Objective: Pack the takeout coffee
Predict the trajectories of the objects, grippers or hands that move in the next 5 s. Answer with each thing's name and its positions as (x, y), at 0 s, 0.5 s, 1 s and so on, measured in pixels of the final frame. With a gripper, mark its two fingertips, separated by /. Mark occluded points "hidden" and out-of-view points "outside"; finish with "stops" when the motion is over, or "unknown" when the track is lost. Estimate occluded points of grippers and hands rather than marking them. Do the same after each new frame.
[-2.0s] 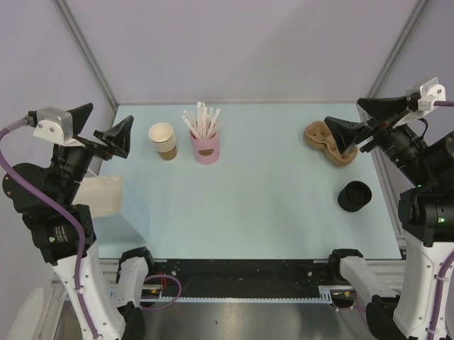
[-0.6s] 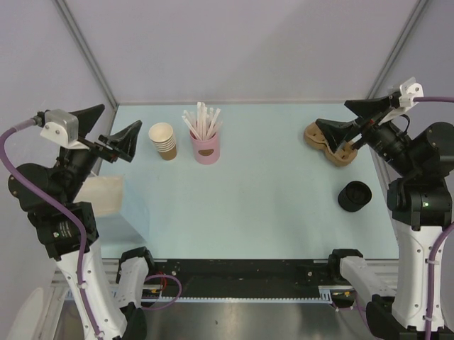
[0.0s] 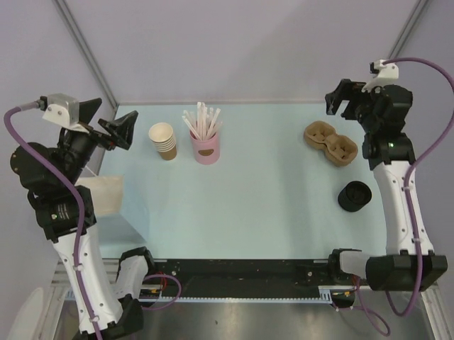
brown pulp cup carrier: (330, 142) (330, 142) (330, 142) (330, 142) (330, 142) (329, 142) (329, 142) (327, 141) (326, 137) (327, 127) (326, 126)
stack of brown pulp cup carriers: (330, 144) (330, 144) (330, 144) (330, 144) (330, 144) (329, 143) (329, 143) (327, 143) (326, 138) (327, 129) (326, 128)
robot's left gripper: (102, 98)/(135, 109) (104, 120)/(137, 131) (115, 146)/(145, 157) (118, 148)/(148, 158) (120, 149)/(149, 159) stops
robot's right gripper: (328, 95)/(355, 97) (320, 119)/(341, 125) (326, 132)/(343, 139) (328, 136)/(342, 144) (327, 137)/(338, 144) (329, 138)/(335, 142) (324, 129)/(338, 136) (324, 136)/(336, 141) (326, 136)/(335, 139) (326, 124)/(335, 124) (324, 123)/(333, 122)

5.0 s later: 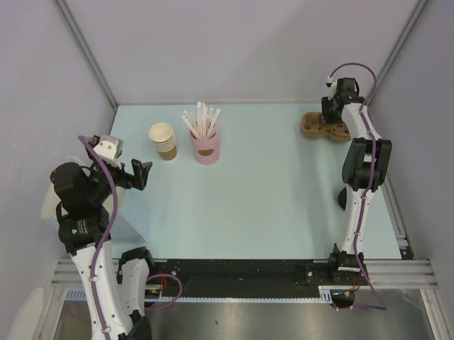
brown pulp cup carrier: (326, 126) (325, 125) (316, 132) (310, 157) (308, 172) stops
light blue paper bag: (104, 208) (104, 208) (104, 208) (104, 208) (104, 208) (104, 208) (104, 208) (113, 204) (129, 198) (151, 196) (169, 195)
robot's left gripper: (122, 151)/(150, 161) (122, 151)/(150, 162) (121, 152)/(150, 162) (98, 146)/(133, 156) (76, 161)/(112, 165) (71, 165)/(107, 164) (94, 167)/(107, 167) (108, 164)/(108, 164) (124, 163)/(124, 163) (140, 162)/(140, 162) (169, 168)/(169, 168)
robot's right gripper: (324, 123)/(332, 122) (327, 118)/(335, 118) (324, 116)/(333, 115) (305, 159)/(313, 156) (301, 169)/(313, 166) (300, 169)/(314, 165) (302, 166)/(316, 162) (303, 165)/(316, 162) (302, 164)/(316, 161) (306, 163)/(320, 160) (307, 163)/(321, 160)

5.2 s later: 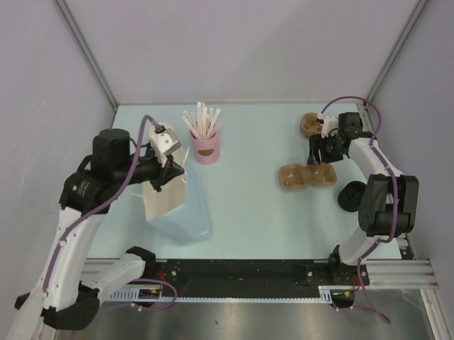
light blue paper bag: (176, 195) (193, 197) (209, 197) (215, 196) stops
robot's left gripper: (183, 170)/(183, 170) (202, 176)/(202, 176) (217, 177)/(219, 189) (203, 162)/(209, 194) (161, 153)/(182, 178) (141, 151)/(168, 171) (138, 154)/(165, 173) (135, 158)/(163, 176) stops
robot's right gripper: (309, 163)/(322, 160) (313, 163)/(327, 161) (313, 163)/(327, 161) (309, 165)/(326, 162) (304, 171)/(320, 167) (301, 173)/(316, 169) (303, 175)/(318, 171) (301, 178)/(316, 173) (305, 176)/(319, 172) (308, 177)/(321, 174) (309, 178)/(319, 176)

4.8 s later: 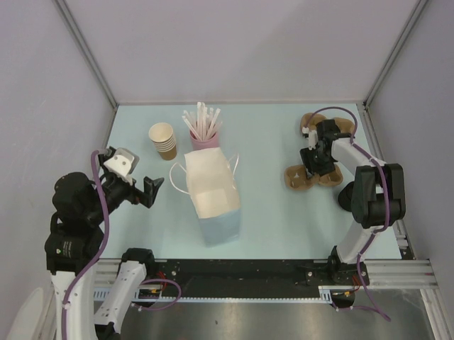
brown pulp cup carrier: (313, 176) (313, 177) (313, 178) (312, 177) (313, 159) (291, 125) (251, 112) (227, 141) (220, 165) (218, 179) (219, 188)
robot's right gripper: (308, 178)/(320, 175) (308, 179)/(319, 176) (308, 181)/(319, 178) (308, 181)/(317, 178) (309, 167)/(318, 163) (293, 115)/(302, 107) (250, 114)/(257, 103) (227, 151)/(229, 140) (221, 171)/(220, 159) (222, 192)/(219, 180) (224, 194)/(222, 182)

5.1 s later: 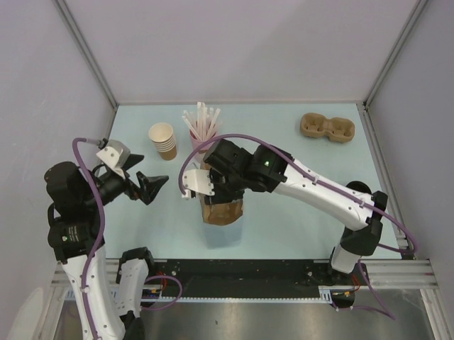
brown pulp cup carrier: (220, 190) (219, 194) (219, 193) (217, 192) (216, 193) (214, 194) (214, 196) (219, 196) (224, 196) (226, 197) (228, 198)
robot's left gripper: (144, 156)/(167, 174) (154, 157)/(173, 177) (167, 159)/(181, 181) (175, 168)/(186, 189) (178, 167)/(184, 176) (175, 169)/(179, 174) (174, 168)/(178, 173) (173, 168)/(176, 171) (171, 167)/(171, 167) (167, 165)/(167, 165) (164, 164)/(164, 164)
robot's right gripper: (224, 198)/(222, 186) (220, 201)/(219, 191) (221, 200)/(220, 190) (220, 197)/(219, 186) (219, 198)/(218, 188) (217, 201)/(215, 190) (215, 202)/(213, 191) (220, 206)/(217, 196) (224, 206)/(222, 197) (227, 211)/(225, 202) (229, 208)/(227, 199)

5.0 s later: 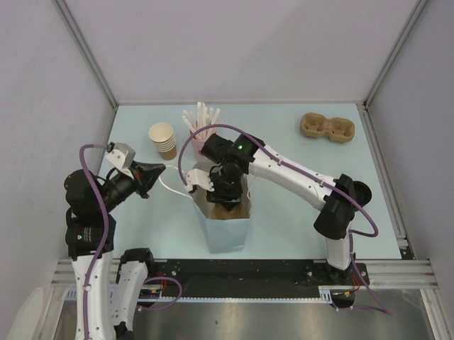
brown pulp cup carrier: (228, 198) (230, 198) (231, 198) (230, 200) (229, 201) (228, 201) (226, 200) (224, 199) (217, 199) (211, 198) (211, 198)
light blue paper bag: (222, 205) (223, 205) (223, 203) (223, 203) (222, 201) (221, 199) (220, 197) (219, 194) (212, 190) (205, 188) (205, 188)
robot's left gripper: (164, 164)/(164, 164) (162, 164)/(162, 164) (160, 164)/(160, 164) (159, 164)/(159, 164) (159, 164)/(159, 164) (158, 164)/(158, 164) (156, 162)/(159, 163) (154, 160)/(162, 164) (151, 158)/(166, 166) (150, 152)/(168, 162) (157, 144)/(175, 153)
robot's right gripper: (229, 208)/(226, 199) (231, 208)/(229, 199) (234, 207)/(232, 198) (234, 208)/(233, 199) (235, 208)/(233, 195) (235, 211)/(231, 189) (229, 208)/(228, 184) (221, 197)/(222, 172) (220, 183)/(224, 154) (229, 171)/(233, 138) (235, 178)/(236, 149)

